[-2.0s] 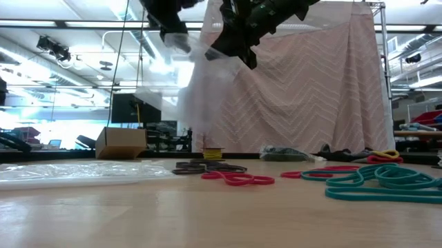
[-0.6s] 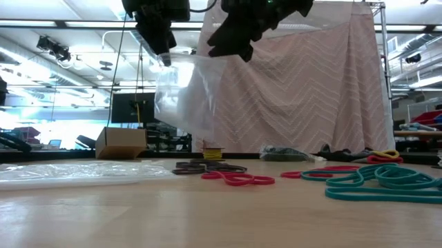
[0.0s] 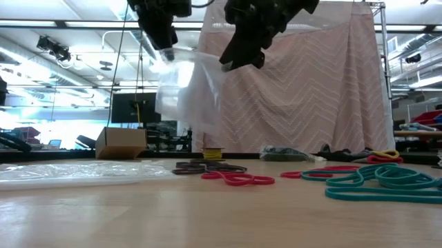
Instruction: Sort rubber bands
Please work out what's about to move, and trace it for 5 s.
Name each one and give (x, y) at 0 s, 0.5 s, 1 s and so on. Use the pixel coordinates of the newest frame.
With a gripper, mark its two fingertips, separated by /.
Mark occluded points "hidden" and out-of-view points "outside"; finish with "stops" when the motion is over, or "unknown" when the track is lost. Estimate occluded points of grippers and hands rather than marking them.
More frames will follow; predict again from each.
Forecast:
clear plastic zip bag: (191, 90) (202, 74) (211, 81) (198, 95) (190, 107) (208, 95) (223, 91) (225, 96) (222, 104) stops
red rubber band: (334, 169) (334, 169) (334, 169) (334, 169) (334, 169) (334, 169) (334, 169) (334, 169) (331, 167) (322, 167) (322, 167)
robot's left gripper: (171, 59)/(171, 59) (188, 48)/(188, 48) (202, 56)/(202, 56) (178, 62)/(178, 62) (171, 78)/(171, 78) (187, 66)/(187, 66) (205, 61)/(205, 61) (197, 71)/(197, 71) (192, 75)/(192, 75) stops
robot's right gripper: (222, 63)/(224, 69) (217, 62)/(217, 62) (215, 60)/(215, 60) (230, 63)/(230, 72) (271, 87)/(274, 99) (316, 85)/(319, 93) (328, 109)/(331, 116) (342, 153)/(348, 157) (337, 169)/(338, 169) (290, 69)/(290, 69) (326, 114)/(326, 114)

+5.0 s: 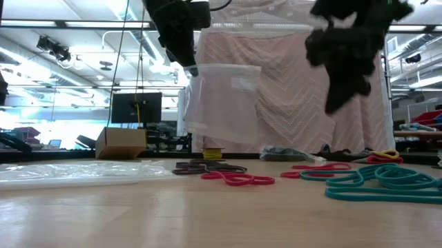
clear plastic zip bag: (224, 103) (215, 107) (208, 111) (206, 112) (204, 112) (203, 112) (204, 112) (215, 110) (228, 108) (241, 104) (250, 94)
red rubber band: (309, 173) (309, 173) (309, 173) (309, 173) (309, 173) (309, 173) (308, 171) (286, 120) (260, 56) (241, 7) (247, 15)
red rubber band: (322, 167) (322, 167) (326, 163) (325, 167) (325, 167) (321, 166) (322, 166) (301, 166) (274, 165) (252, 165) (252, 165)
robot's left gripper: (195, 74)/(195, 74) (189, 77)/(189, 77) (184, 79)/(184, 79) (182, 80)/(182, 80) (180, 80)/(180, 80) (179, 80)/(179, 80) (179, 80)/(179, 80) (194, 74)/(194, 74) (203, 74)/(203, 74) (214, 71)/(214, 71) (220, 64)/(220, 64)
robot's right gripper: (326, 114)/(326, 114) (312, 169)/(318, 173) (319, 172)/(319, 172) (283, 91)/(283, 91) (320, 142)/(319, 144) (319, 168)/(317, 170) (319, 171)/(319, 171) (273, 99)/(273, 99) (247, 15)/(247, 15) outside outside

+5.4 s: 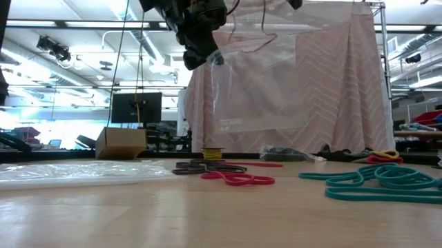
clear plastic zip bag: (257, 87) (257, 87) (256, 86) (200, 94) (188, 78) (188, 78) (188, 79) (197, 83) (196, 93) (192, 97) (192, 97)
red rubber band: (251, 22) (249, 41) (253, 121) (191, 119) (181, 103) (182, 103) (182, 103) (192, 107) (189, 116) (185, 119) (185, 119)
robot's left gripper: (221, 63)/(221, 63) (221, 62)/(221, 62) (221, 62)/(221, 62) (174, 65)/(174, 65) (164, 51)/(164, 51) (164, 53)/(164, 53) (165, 53)/(165, 53) (176, 52)/(176, 52) (173, 67)/(173, 67) stops
robot's right gripper: outside (251, 8)/(251, 8) (244, 16)/(246, 23) (266, 71)/(268, 73) (275, 124)/(277, 126) (272, 164)/(274, 165) (278, 171)/(278, 171) (279, 78)/(279, 78) (284, 128)/(284, 130) (285, 177)/(284, 175) (279, 166)/(279, 166)

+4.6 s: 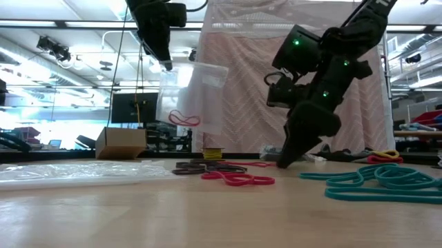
clear plastic zip bag: (191, 97) (192, 97) (195, 102) (185, 103) (182, 103) (188, 100) (195, 97) (212, 103) (237, 117) (252, 109) (264, 94)
red rubber band: (184, 119) (185, 119) (189, 124) (179, 125) (176, 125) (183, 122) (189, 120) (206, 127) (231, 146) (247, 140) (260, 128)
red rubber band: (253, 164) (250, 161) (247, 164) (247, 165) (248, 165) (251, 135) (251, 51) (245, 10) (259, 24) (260, 21) (258, 19)
robot's left gripper: (170, 68)/(170, 68) (170, 68)/(170, 68) (177, 73)/(177, 73) (163, 73)/(163, 73) (163, 73)/(163, 73) (168, 72)/(168, 72) (173, 70)/(173, 70) (187, 75)/(187, 75) (208, 88)/(208, 88) (220, 81)/(220, 81) (224, 75)/(224, 74)
robot's right gripper: (284, 177)/(283, 175) (272, 149)/(272, 149) (255, 71)/(255, 71) (269, 167)/(265, 167) (265, 178)/(265, 177) (247, 104)/(247, 104) (253, 7)/(253, 7) outside stops

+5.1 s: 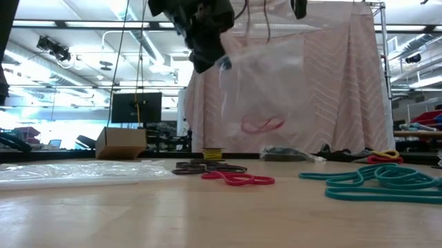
clear plastic zip bag: (266, 91) (271, 72) (261, 93) (260, 94) (260, 94) (262, 90) (264, 85) (240, 81) (216, 76) (204, 68) (199, 58)
red rubber band: (262, 125) (270, 107) (258, 125) (256, 127) (256, 127) (259, 123) (262, 120) (237, 112) (211, 104) (200, 98) (196, 91)
red rubber band: (258, 19) (255, 22) (254, 19) (253, 19) (251, 19) (251, 33) (251, 47) (234, 65) (217, 83) (212, 87) (212, 79)
robot's left gripper: (229, 67)/(229, 67) (234, 54)/(234, 53) (225, 69)/(225, 69) (225, 69)/(225, 69) (225, 70)/(225, 70) (227, 66)/(227, 66) (228, 63)/(228, 63) (216, 70)/(216, 69) (190, 51)/(190, 51) (175, 34)/(175, 34) (170, 35)/(170, 35)
robot's right gripper: outside outside outside outside outside outside (246, 3)/(246, 3) (243, 44)/(244, 45) (280, 39)/(281, 47) (273, 85)/(272, 93) (244, 122)/(245, 131)

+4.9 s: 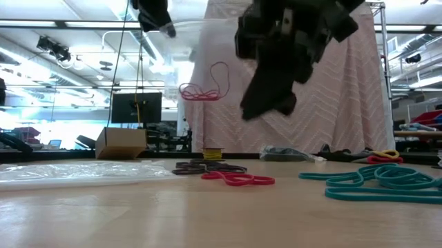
clear plastic zip bag: (202, 61) (190, 47) (187, 42) (191, 56) (189, 57) (188, 57) (188, 57) (188, 56) stops
red rubber band: (199, 94) (188, 81) (188, 74) (189, 88) (184, 90) (184, 90) stops
red rubber band: (215, 82) (205, 69) (204, 62) (208, 78) (204, 79) (203, 79) stops
robot's left gripper: (174, 35)/(174, 35) (162, 22)/(162, 22) (160, 16)/(160, 16) (165, 30)/(165, 30) (162, 31)/(162, 30) (160, 30)/(160, 29) (161, 30)/(160, 29) (161, 30)/(161, 29) (161, 30)/(161, 30) (159, 27)/(159, 27) (155, 28)/(155, 27)
robot's right gripper: (245, 110)/(245, 118) (256, 187)/(258, 191) (254, 178)/(254, 178) (259, 34)/(259, 34) (238, 147)/(237, 151) (255, 204)/(257, 205) (260, 187)/(260, 187) (263, 177)/(263, 177) (253, 140)/(253, 140) (278, 166)/(272, 167) (257, 180)/(253, 180)

